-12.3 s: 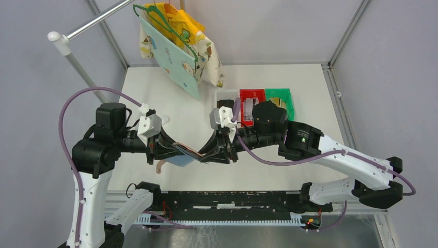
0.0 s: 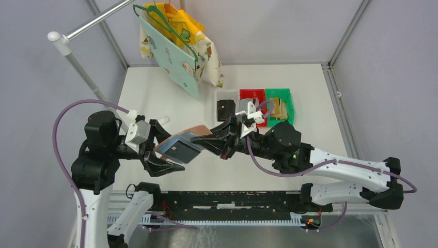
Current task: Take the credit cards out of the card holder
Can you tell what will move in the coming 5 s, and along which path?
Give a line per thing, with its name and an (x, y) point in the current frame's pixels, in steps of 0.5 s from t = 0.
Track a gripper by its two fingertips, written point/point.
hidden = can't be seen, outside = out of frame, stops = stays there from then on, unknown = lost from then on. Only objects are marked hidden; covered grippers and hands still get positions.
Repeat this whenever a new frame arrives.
brown card holder with blue sleeves: (183, 144) (190, 140) (194, 126) (193, 129) (192, 132) (192, 133) (193, 134) (196, 135) stops
black credit card: (181, 151) (185, 147) (187, 129) (188, 132) (188, 136) (189, 136) (190, 137) (194, 138) (193, 137) (192, 135) (195, 137)
robot's left gripper: (187, 146)/(185, 166) (187, 149)/(187, 151) (187, 134)/(187, 135) (186, 140)/(187, 141) (186, 141)/(187, 142) (186, 141)/(187, 142) (188, 141)/(189, 143) (190, 142)/(191, 143) stops
robot's right gripper: (191, 137)/(191, 137) (199, 138)/(201, 131) (209, 120)/(212, 110) (195, 137)/(196, 131) (196, 140)/(197, 135) (194, 137)/(194, 136) (197, 137)/(197, 137) (203, 139)/(203, 139) (203, 139)/(202, 137) (198, 137)/(198, 137) (203, 138)/(203, 138)

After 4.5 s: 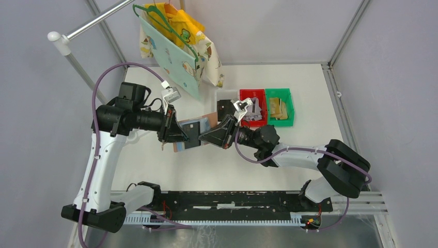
black credit card: (192, 135) (196, 137) (198, 138) (200, 135) (204, 135) (225, 121) (227, 112) stops
robot's right gripper: (198, 137)/(198, 137) (203, 138)/(203, 138) (206, 139)/(206, 139) (207, 139)/(206, 137) (208, 137)/(208, 137) (236, 117)/(236, 117) (231, 114)/(231, 114) (225, 106)/(227, 107) (225, 93)/(238, 90) (211, 138)/(215, 120) (205, 139)/(215, 123)

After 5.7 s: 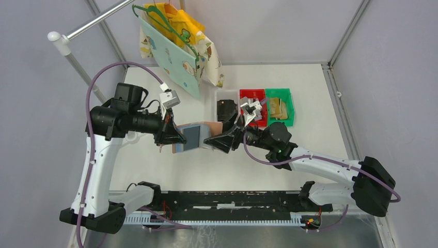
robot's right gripper: (204, 140)/(205, 132) (205, 134)/(205, 134) (207, 134)/(207, 134) (207, 134)/(207, 134) (207, 134)/(207, 134) (206, 135)/(206, 135) (202, 134)/(202, 134) (203, 135)/(203, 135) (206, 136)/(206, 136) (220, 130)/(219, 124) (226, 125)/(227, 118)

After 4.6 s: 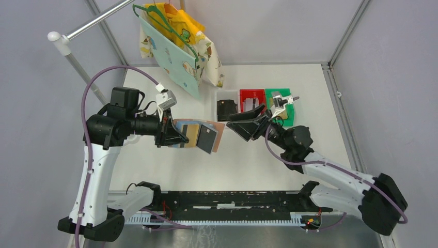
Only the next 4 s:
gold credit card with black stripe: (190, 136) (189, 134) (189, 132) (190, 135) (189, 135) (193, 136) (196, 136) (203, 137) (215, 137)
robot's right gripper: (227, 124)/(228, 117) (212, 136)/(212, 128) (198, 146)/(199, 137) (198, 144)/(198, 137) (195, 139)/(194, 137) (197, 137)/(197, 137) (204, 140)/(204, 139) (199, 140)/(199, 139) (231, 133)/(231, 133)

